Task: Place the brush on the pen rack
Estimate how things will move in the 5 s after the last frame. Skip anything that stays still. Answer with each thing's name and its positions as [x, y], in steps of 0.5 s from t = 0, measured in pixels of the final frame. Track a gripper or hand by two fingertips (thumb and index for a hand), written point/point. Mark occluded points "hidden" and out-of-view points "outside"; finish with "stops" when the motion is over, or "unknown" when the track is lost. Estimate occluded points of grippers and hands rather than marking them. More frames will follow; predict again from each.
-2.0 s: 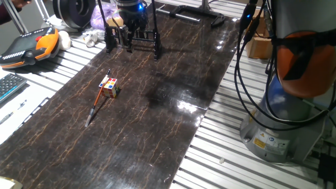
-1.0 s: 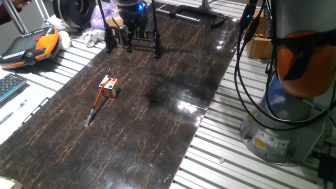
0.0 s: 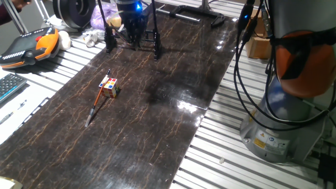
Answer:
human hand: [27, 4]/[31, 1] [25, 4]/[30, 2] [24, 6]/[30, 5] [24, 8]/[29, 8] [22, 10]/[27, 9] [21, 12]/[25, 12] [20, 13]/[25, 13] [23, 6]/[29, 6] [23, 4]/[30, 4] stops
gripper: [134, 49]/[137, 46] [133, 54]/[133, 54] [130, 64]/[130, 64] [126, 67]/[126, 67] [120, 71]/[120, 71] [116, 76]/[116, 76] [114, 80]/[114, 80] [114, 79]/[114, 79] [114, 79]/[114, 79] [112, 84]/[112, 84] [102, 90]/[107, 89]

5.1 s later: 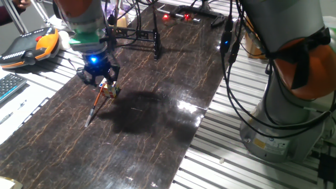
orange-handled calligraphy brush: [98, 98] [98, 98] [98, 98] [98, 98] [98, 98] [98, 98] [97, 99] [97, 99] [97, 97] [96, 93] [98, 82]
human hand: [24, 2]/[30, 1] [23, 3]/[29, 3] [23, 5]/[29, 6] [23, 6]/[29, 7] [23, 6]/[29, 8] [23, 7]/[29, 8] [23, 7]/[30, 8] [23, 6]/[30, 8] [23, 5]/[30, 7] [23, 3]/[29, 4] [24, 1]/[30, 0]
gripper: [99, 90]/[107, 90] [94, 95]/[104, 94] [91, 98]/[100, 98] [88, 98]/[97, 99] [88, 98]/[96, 100] [88, 100]/[96, 101] [90, 101]/[97, 102] [92, 102]/[98, 103] [94, 101]/[95, 102] [95, 95]/[96, 95] [97, 83]/[98, 84]

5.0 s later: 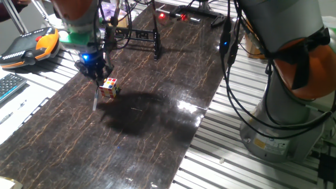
orange-handled calligraphy brush: [98, 82] [100, 80] [101, 77] [103, 72] [106, 65] [110, 58] [114, 51] [119, 43] [124, 35] [126, 31] [126, 30]
gripper: [97, 83]/[98, 84] [100, 77]/[101, 77] [101, 75]/[102, 75] [101, 75]/[102, 75] [102, 73]/[103, 74] [109, 62]/[110, 62] [115, 49]/[116, 49] [122, 39]/[123, 39] [125, 34]/[127, 34] stops

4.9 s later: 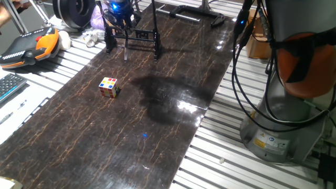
orange-handled calligraphy brush: [126, 31] [126, 28] [128, 26] [129, 25] stops
gripper: [126, 32]/[128, 32] [126, 31]/[128, 31] [128, 28]/[129, 29] [129, 27]/[130, 27] stops

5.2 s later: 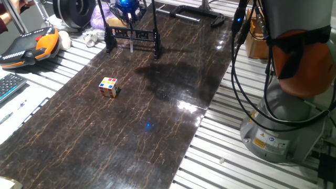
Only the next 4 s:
orange-handled calligraphy brush: [131, 23] [132, 24] [136, 20] stops
gripper: [131, 27]/[132, 27] [131, 27]/[133, 27] [134, 27]/[134, 27] [133, 24]/[133, 24] [132, 28]/[132, 28] [132, 35]/[132, 35] stops

